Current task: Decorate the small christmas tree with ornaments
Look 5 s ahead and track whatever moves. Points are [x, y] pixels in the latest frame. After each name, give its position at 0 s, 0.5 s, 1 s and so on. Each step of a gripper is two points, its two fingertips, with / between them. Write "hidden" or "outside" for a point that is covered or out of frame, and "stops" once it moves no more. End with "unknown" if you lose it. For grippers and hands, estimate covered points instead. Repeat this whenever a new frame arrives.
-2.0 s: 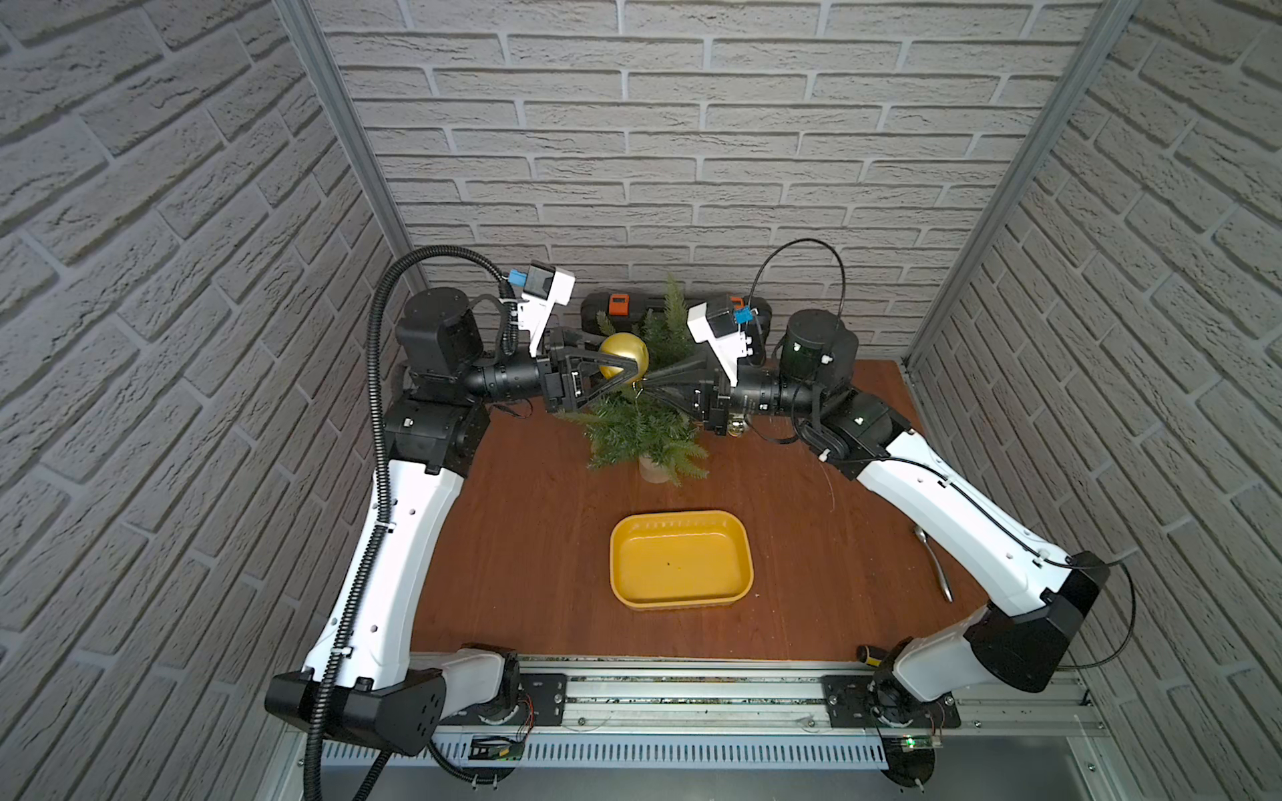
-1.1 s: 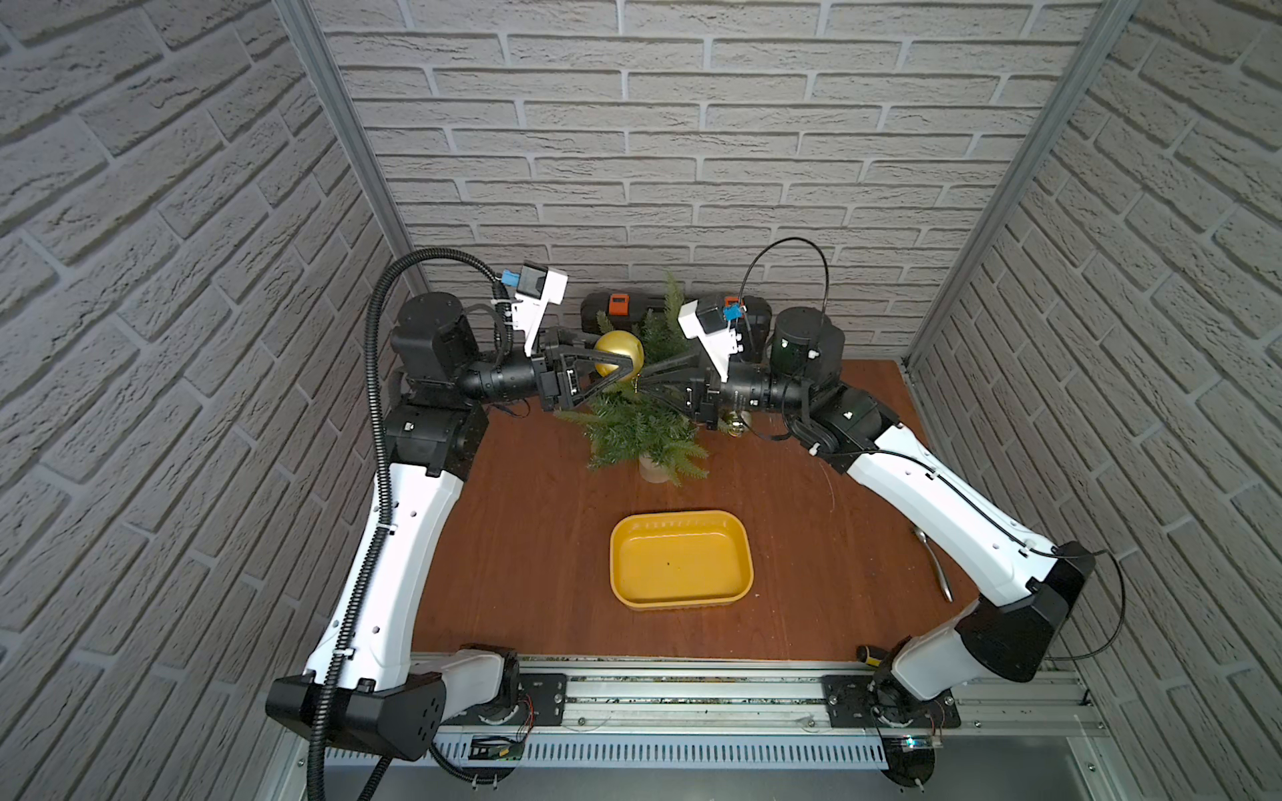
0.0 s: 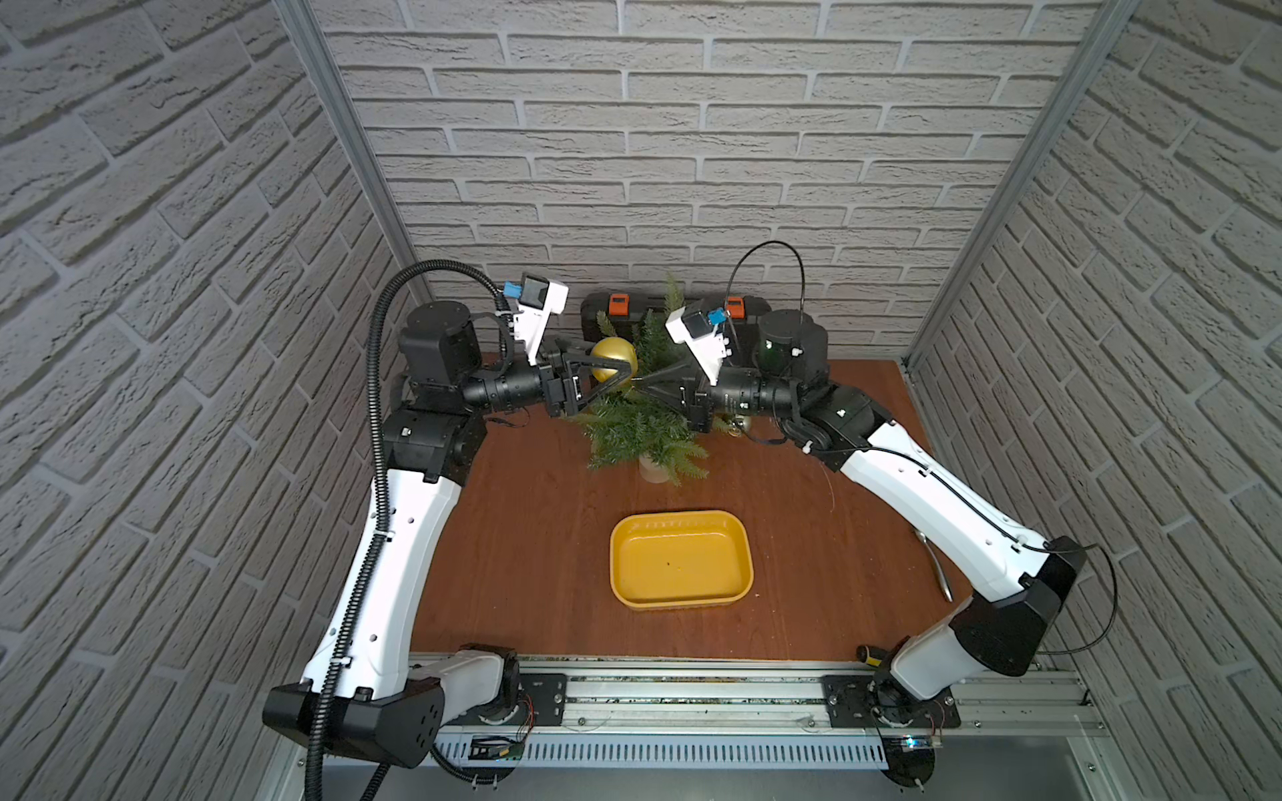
large gold ball ornament: [613, 362] [615, 362] [612, 364] [601, 364] [589, 364] [586, 362] [585, 358] [584, 355] [583, 352] [583, 349] [578, 331]
robot's left gripper: [615, 355]/[628, 368] [615, 357]/[630, 366] [616, 362]/[631, 367] [592, 357]/[613, 364] [581, 362]/[601, 366] [583, 353]/[602, 356] [583, 353]/[602, 355] [584, 353]/[602, 356] [583, 350]/[600, 353] [584, 346]/[600, 349] [580, 330]/[594, 334]
robot's right gripper: [637, 386]/[638, 385] [647, 384]/[648, 383] [647, 385]/[647, 385] [626, 379]/[627, 378] [617, 381]/[618, 380] [619, 374]/[619, 373] [619, 376]/[620, 375] [620, 375]/[623, 372] [614, 372]/[620, 366] [609, 376]/[615, 369] [627, 366]/[635, 357]

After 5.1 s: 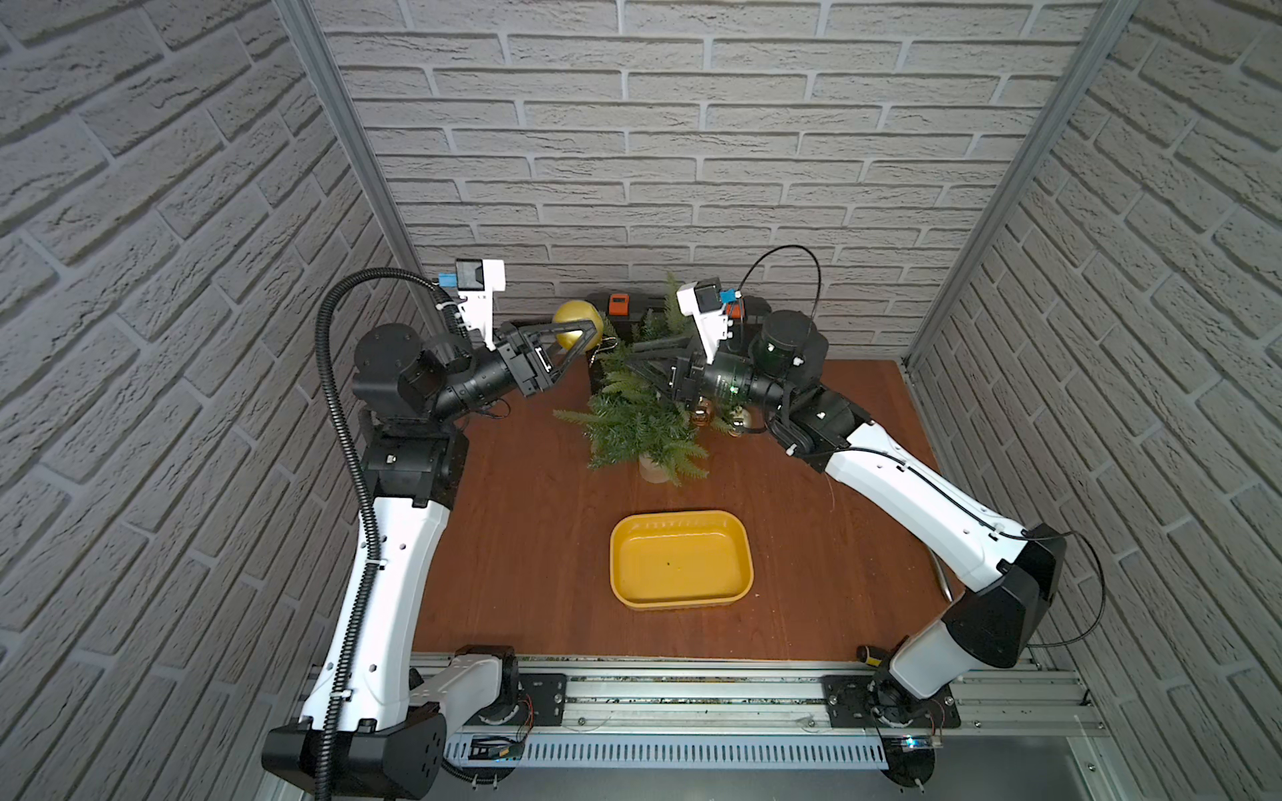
large gold ball ornament: [577, 326] [567, 308] [561, 299] [560, 302] [568, 317] [575, 336] [581, 347] [584, 353] [585, 358] stops
robot's left gripper: [578, 321]/[591, 325] [567, 296]/[577, 300] [565, 292]/[573, 295] [561, 294]/[572, 298] [569, 315]/[581, 316] [577, 333]/[588, 331] [581, 348]/[592, 345] [586, 351]/[598, 349] [587, 354]/[599, 352] stops
robot's right gripper: [626, 359]/[633, 350] [602, 348]/[606, 333] [573, 341]/[575, 336] [586, 350]/[587, 349] [591, 369]/[591, 368] [599, 376]/[599, 376] [604, 383]/[604, 383] [607, 392]/[607, 392] stops

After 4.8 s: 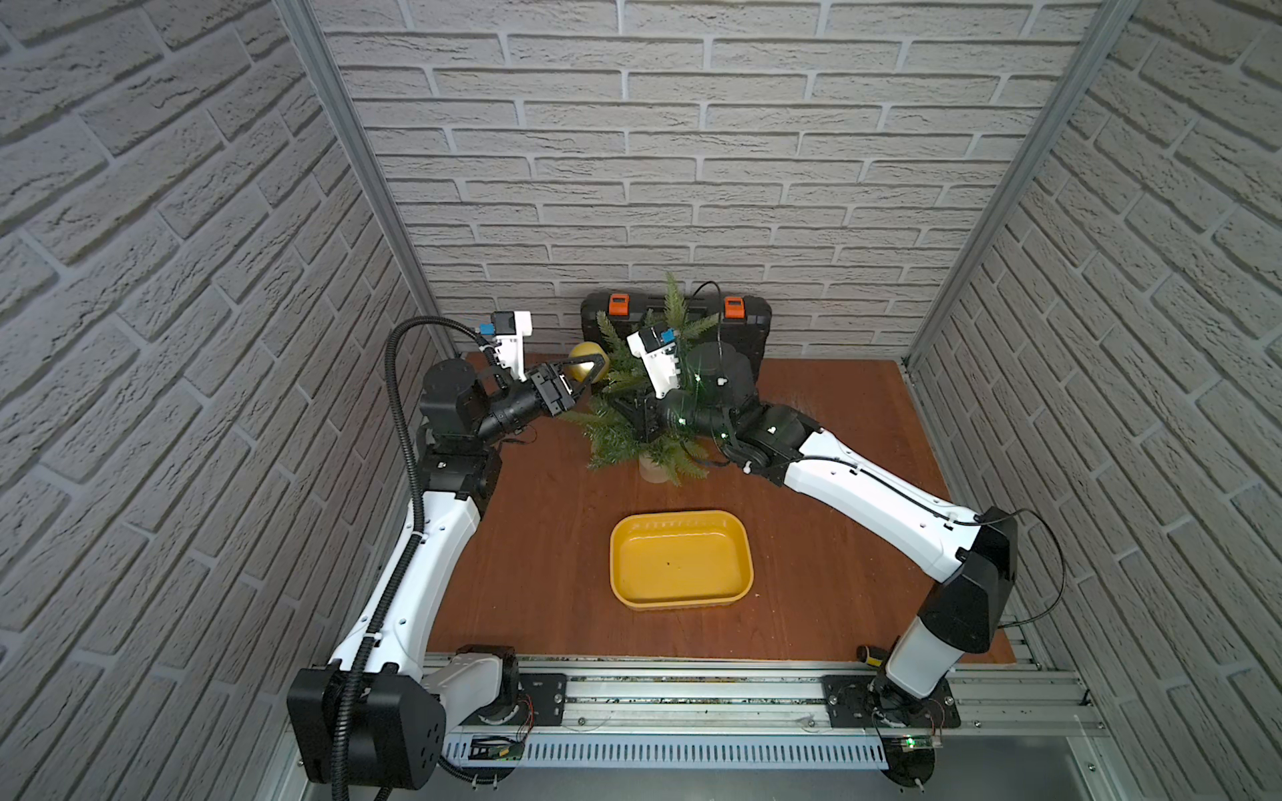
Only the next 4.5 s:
large gold ball ornament: [587, 362] [589, 362] [591, 362] [591, 391] [605, 406] [615, 410] stops
robot's left gripper: [589, 362]/[602, 359] [590, 362]/[604, 359] [592, 362]/[606, 358] [588, 366]/[607, 361] [571, 371]/[595, 367] [534, 393]/[577, 388] [489, 465]/[539, 450] [471, 488]/[520, 476] [485, 470]/[532, 464] [490, 469]/[537, 466]
robot's right gripper: [607, 398]/[607, 398] [602, 402]/[602, 402] [603, 406]/[603, 406] [614, 407]/[615, 406] [613, 409]/[619, 406] [656, 416]/[677, 402] [791, 422]/[845, 416] [815, 464]/[864, 467] [813, 468]/[858, 468] [800, 472]/[843, 467]

